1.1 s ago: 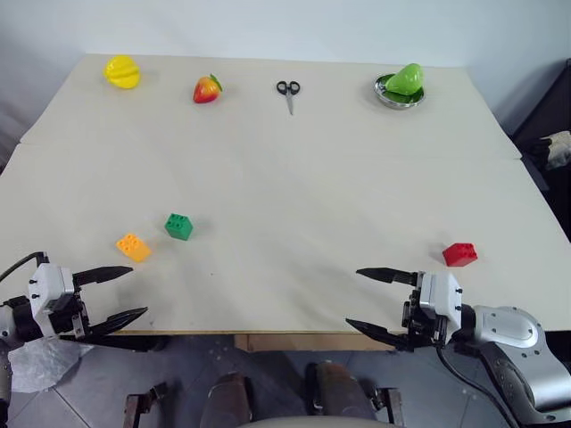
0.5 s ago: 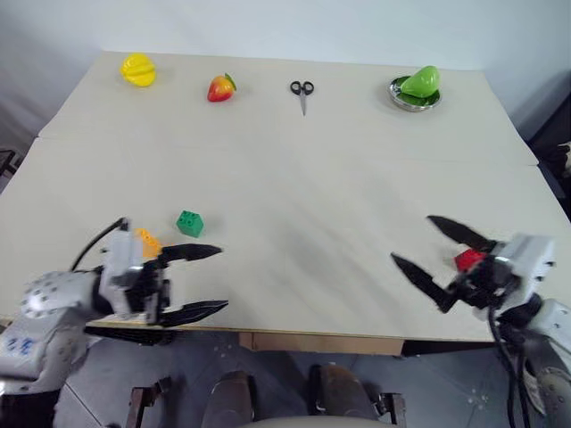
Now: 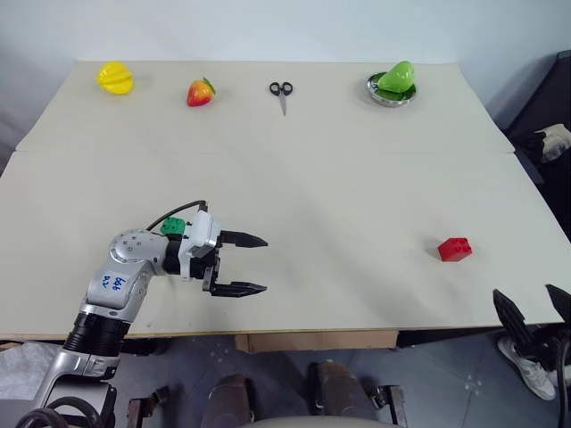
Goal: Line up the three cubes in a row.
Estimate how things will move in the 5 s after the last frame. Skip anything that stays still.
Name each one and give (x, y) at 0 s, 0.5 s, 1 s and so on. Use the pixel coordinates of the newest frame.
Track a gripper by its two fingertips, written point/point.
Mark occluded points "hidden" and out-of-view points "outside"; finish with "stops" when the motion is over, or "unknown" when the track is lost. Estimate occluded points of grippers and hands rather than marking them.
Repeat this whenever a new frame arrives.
red cube: (455, 250) (468, 257) (454, 254) (382, 243) (352, 250) (352, 251) (355, 253) (357, 253) (357, 253) (363, 254) (366, 254)
green cube: (173, 229) (185, 225) (185, 225) (178, 228) (176, 228) (176, 228) (180, 228) (181, 228) (182, 227) (238, 238) (298, 242)
orange cube: hidden (141, 244) (141, 246) (132, 251) (130, 251) (130, 251) (134, 250) (137, 250) (137, 250) (159, 238) (152, 240)
left gripper: (269, 244)/(268, 288) (268, 250)/(268, 292) (259, 252)/(261, 295) (240, 245)/(247, 287) (221, 249)/(232, 290) (152, 250)/(176, 283) (97, 238)/(134, 261) (155, 205)/(185, 227) (181, 218)/(203, 229) (235, 227)/(244, 247) (298, 230)/(299, 251)
right gripper: (546, 284)/(494, 289) (505, 248)/(463, 253) (463, 245)/(436, 259) (385, 232)/(377, 256) (352, 234)/(354, 261) (362, 222)/(365, 266) (374, 230)/(366, 279) (370, 240)/(363, 288) (366, 239)/(358, 289) (402, 247)/(388, 294) (424, 259)/(404, 303)

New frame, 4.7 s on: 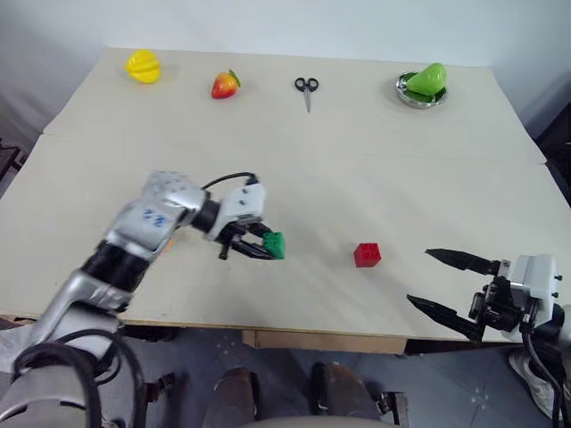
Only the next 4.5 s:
red cube: (367, 255) (366, 254) (363, 253) (360, 251) (355, 251) (363, 255) (358, 254) (360, 254) stops
green cube: (274, 245) (314, 240) (314, 241) (313, 243) (307, 243) (316, 246) (311, 246) (314, 246) stops
orange cube: (159, 238) (148, 241) (146, 241) (144, 242) (132, 251) (144, 245) (137, 251) (141, 240) (246, 232) (264, 237)
left gripper: (272, 232)/(276, 257) (315, 228)/(315, 248) (314, 222)/(312, 250) (307, 211)/(304, 247) (112, 217)/(140, 242) (63, 278)/(98, 298) (113, 251)/(142, 273) (131, 242)/(146, 253) (240, 226)/(243, 245) (260, 229)/(258, 248)
right gripper: (425, 251)/(407, 295) (424, 264)/(402, 309) (414, 262)/(395, 307) (403, 257)/(385, 303) (339, 233)/(329, 288) (329, 244)/(328, 301) (341, 255)/(340, 309) (348, 258)/(344, 310) (399, 268)/(387, 317) (413, 276)/(397, 322)

